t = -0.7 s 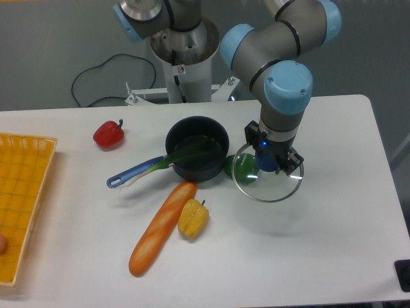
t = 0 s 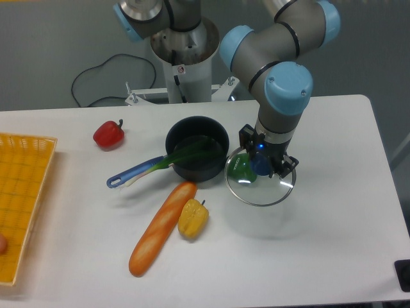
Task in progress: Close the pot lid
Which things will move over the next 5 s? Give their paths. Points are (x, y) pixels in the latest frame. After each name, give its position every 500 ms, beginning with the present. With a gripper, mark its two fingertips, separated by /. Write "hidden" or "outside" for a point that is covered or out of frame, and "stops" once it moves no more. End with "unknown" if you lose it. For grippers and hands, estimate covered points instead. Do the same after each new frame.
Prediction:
glass pot lid with blue knob: (261, 175) (245, 168) (223, 159) (199, 149) (189, 143) stops
gripper: (267, 172)/(256, 163) (258, 165)/(247, 157) (231, 158)/(220, 150) (204, 145)/(193, 136) (194, 138)/(184, 129) (197, 142)/(188, 133) (196, 141)/(187, 132) stops

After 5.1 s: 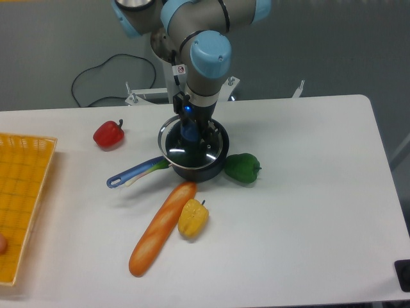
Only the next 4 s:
gripper: (197, 138)/(188, 129) (197, 138)/(188, 130) (198, 139)/(189, 130) (199, 140)/(190, 131) (199, 140)/(190, 131) (199, 141)/(189, 131) (204, 144)/(188, 126) (209, 146)/(189, 126) (226, 150)/(201, 127)

